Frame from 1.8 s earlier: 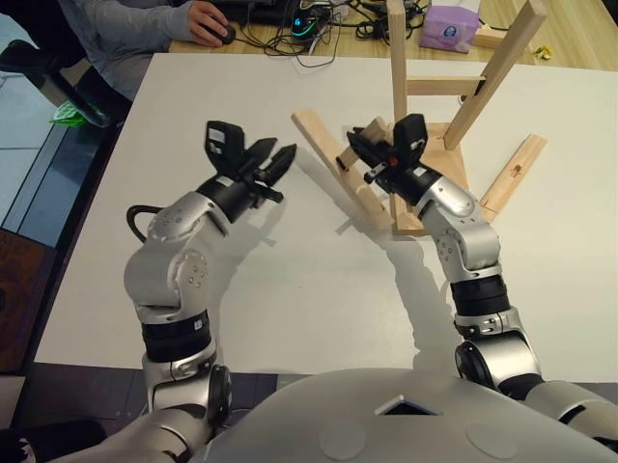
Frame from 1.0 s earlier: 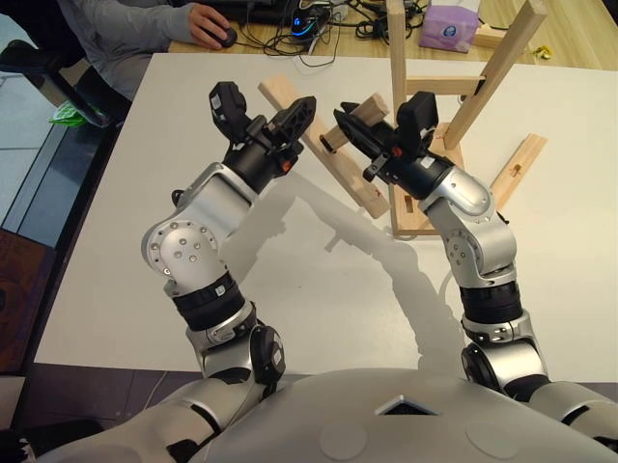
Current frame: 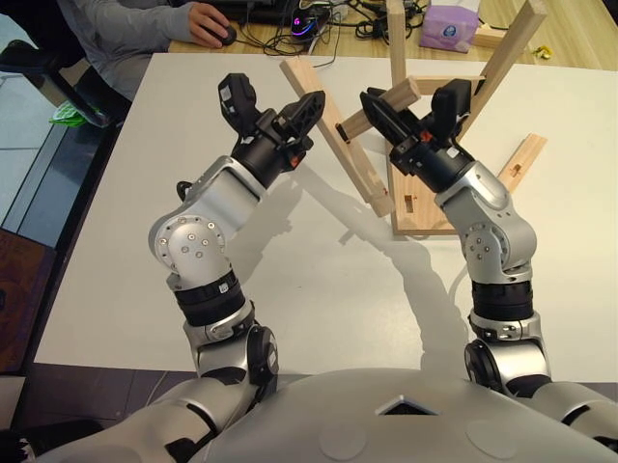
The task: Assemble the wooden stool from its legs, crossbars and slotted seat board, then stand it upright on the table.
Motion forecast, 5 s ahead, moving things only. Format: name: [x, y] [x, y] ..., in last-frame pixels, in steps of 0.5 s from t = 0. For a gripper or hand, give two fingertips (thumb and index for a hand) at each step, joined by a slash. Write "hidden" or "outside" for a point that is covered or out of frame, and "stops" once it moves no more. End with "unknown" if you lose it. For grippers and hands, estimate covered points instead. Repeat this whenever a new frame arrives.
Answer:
wooden leg with crossbar: [345, 128] [347, 113] [345, 118] [337, 128] [334, 132] [309, 99] [313, 80] [307, 63] [279, 54] [292, 65] [316, 98]
seat board with two legs: [441, 123] [441, 123] [441, 123] [441, 123] [441, 123] [441, 123] [441, 123] [441, 123] [438, 121] [418, 119] [412, 119]
slotted wooden leg: [512, 177] [512, 177] [512, 177] [512, 177] [512, 177] [512, 177] [512, 177] [512, 177] [506, 171] [487, 168] [479, 177]
left gripper: [324, 92]/[315, 98] [302, 74]/[295, 79] [315, 64]/[304, 71] [308, 75]/[298, 81] [307, 79]/[297, 85] [269, 48]/[263, 59] [267, 30]/[262, 43] [255, 14]/[250, 28] [222, 6]/[218, 21] [240, 15]/[234, 30] [284, 47]/[266, 57]
right gripper: [361, 93]/[369, 88] [363, 75]/[372, 70] [361, 83]/[370, 78] [351, 93]/[359, 88] [349, 97]/[357, 91] [365, 154]/[380, 136] [355, 167]/[365, 155] [375, 167]/[379, 164] [454, 179]/[457, 176] [430, 183]/[433, 180] [429, 191]/[432, 189]
human hand: [218, 17]/[229, 24] [217, 15]/[229, 23] [219, 15]/[231, 23] [206, 3]/[216, 6] outside outside outside outside outside outside outside

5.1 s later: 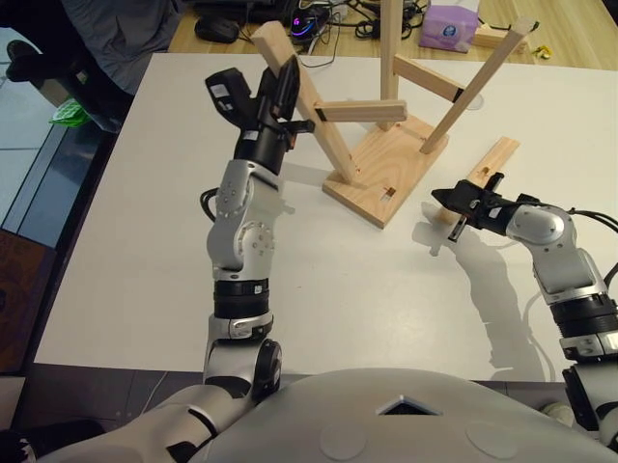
wooden leg with crossbar: [322, 105] [348, 102] [350, 115] [340, 107] [343, 112] [363, 120] [348, 123] [345, 120] [341, 120] [346, 123] [351, 127]
left gripper: [295, 55]/[273, 64] [335, 49]/[310, 47] [336, 68]/[311, 67] [325, 62]/[300, 60] [332, 68]/[305, 66] [360, 78]/[339, 70] [335, 86]/[312, 84] [342, 79]/[306, 76] [275, 0]/[232, 0] [314, 93]/[282, 90] [353, 186]/[332, 179]
right gripper: [432, 193]/[435, 191] [413, 198]/[417, 196] [417, 196]/[421, 194] [416, 195]/[420, 193] [415, 195]/[419, 193] [414, 190]/[418, 188] [430, 155]/[434, 152] [434, 150]/[437, 147] [433, 194]/[436, 191] [471, 216]/[475, 213] [510, 238]/[513, 235]

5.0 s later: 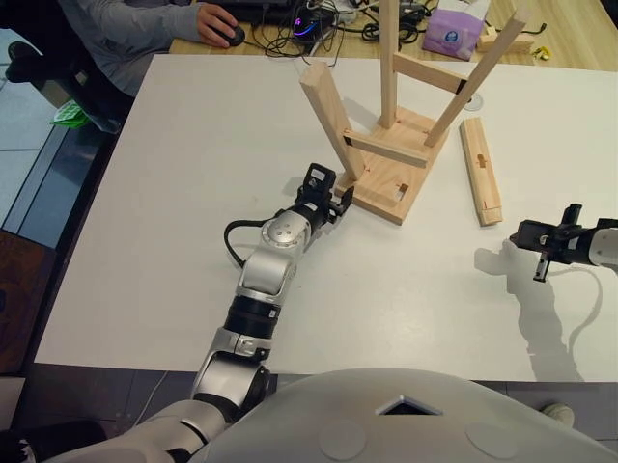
wooden leg with crossbar: [351, 127] [354, 129] [358, 131] stops
slotted wooden leg: [481, 171] [476, 170] [471, 169] [473, 168] [509, 149] [559, 49] [533, 8] [490, 9] [471, 12] [481, 14] [493, 29]
left gripper: [353, 186]/[332, 179] [361, 175]/[336, 168] [368, 163]/[340, 157] [372, 153]/[340, 143] [364, 117]/[319, 100] [375, 9]/[304, 2] [478, 40]/[425, 12] [514, 42]/[465, 19] [489, 44]/[450, 31] [490, 60]/[451, 48] [473, 110]/[438, 96]
right gripper: [510, 238]/[513, 235] [490, 211]/[494, 206] [471, 184]/[475, 177] [460, 163]/[468, 155] [496, 143]/[509, 133] [554, 40]/[570, 27] [565, 0]/[584, 0] outside outside outside outside

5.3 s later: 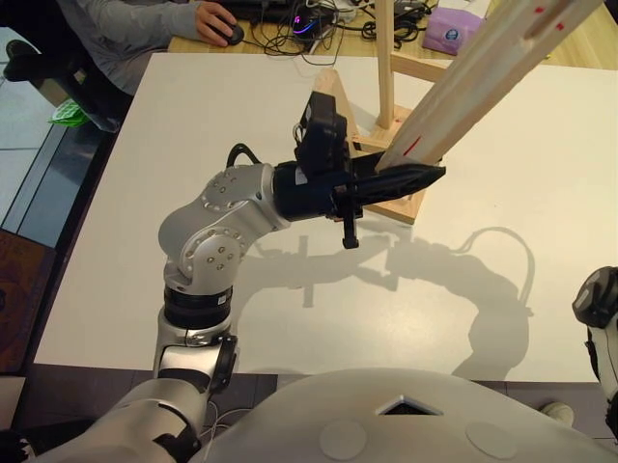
wooden leg with crossbar: [361, 133] [361, 133] [361, 133] [361, 133] [361, 133] [361, 133] [364, 134] [406, 137] [404, 135] [432, 131] [424, 134]
seat board with two legs: [416, 114] [416, 114] [416, 114] [416, 114] [416, 114] [416, 114] [418, 115] [423, 105] [421, 102] [436, 101] [425, 104]
slotted wooden leg: [502, 51] [496, 51] [496, 33] [521, 30] [543, 79] [517, 125] [495, 139] [518, 122] [514, 119] [526, 123] [515, 121]
left gripper: [446, 170]/[417, 152] [443, 173]/[414, 155] [424, 151]/[400, 128] [383, 139]/[366, 114] [366, 207]/[350, 192] [365, 201]/[349, 188] [384, 202]/[368, 189] [411, 211]/[396, 199] [408, 188]/[392, 175] [390, 196]/[374, 185] [389, 194]/[373, 184]
right gripper: outside outside outside outside [549, 44]/[568, 54] [527, 96]/[542, 106] [502, 115]/[516, 124] [519, 97]/[536, 104] [513, 96]/[531, 103] [523, 103]/[541, 108] [508, 104]/[528, 107]

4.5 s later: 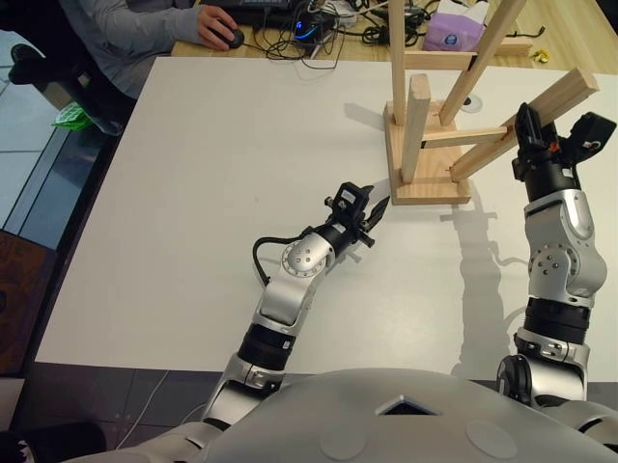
wooden leg with crossbar: [432, 131] [424, 134] [416, 136] [412, 138] [413, 137] stops
seat board with two legs: [436, 101] [425, 104] [413, 106] [407, 107] stops
slotted wooden leg: [526, 123] [515, 121] [503, 119] [496, 118] [496, 118] [500, 116] stops
right gripper: [523, 103]/[541, 108] [508, 104]/[528, 107] [493, 105]/[515, 105] [484, 106]/[507, 104] [482, 110]/[506, 107] [483, 117]/[510, 114] [486, 102]/[514, 102] [476, 67]/[501, 59] [449, 92]/[464, 84] [436, 128]/[444, 126] [460, 101]/[467, 100]

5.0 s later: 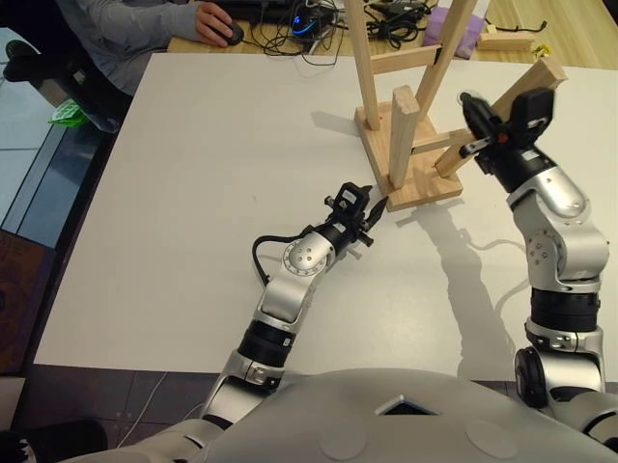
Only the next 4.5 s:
wooden leg with crossbar: [416, 136] [441, 133] [473, 129] [500, 125] [496, 125] [488, 132] [488, 159] [488, 186] [496, 198] [517, 195]
seat board with two legs: [408, 102] [412, 106] [417, 107] [422, 107] [421, 105] [411, 111] [393, 135] [375, 159] [382, 173] [396, 175]
slotted wooden leg: [502, 115] [514, 108] [527, 91] [538, 76] [536, 77] [526, 82] [506, 98] [487, 114] [490, 123] [497, 119]
left gripper: [388, 197]/[373, 186] [411, 170]/[394, 157] [430, 174]/[414, 159] [421, 189]/[407, 173] [391, 181]/[376, 166] [378, 183]/[363, 168] [359, 183]/[345, 164] [339, 182]/[327, 160] [340, 191]/[326, 174] [341, 186]/[327, 172]
right gripper: [461, 95]/[468, 94] [449, 188]/[455, 185] [445, 239]/[450, 235] [458, 220]/[470, 212] [463, 178]/[485, 162] [446, 183]/[469, 164] [439, 207]/[458, 188] [432, 230]/[447, 212] [444, 248]/[457, 223] [463, 248]/[478, 219]

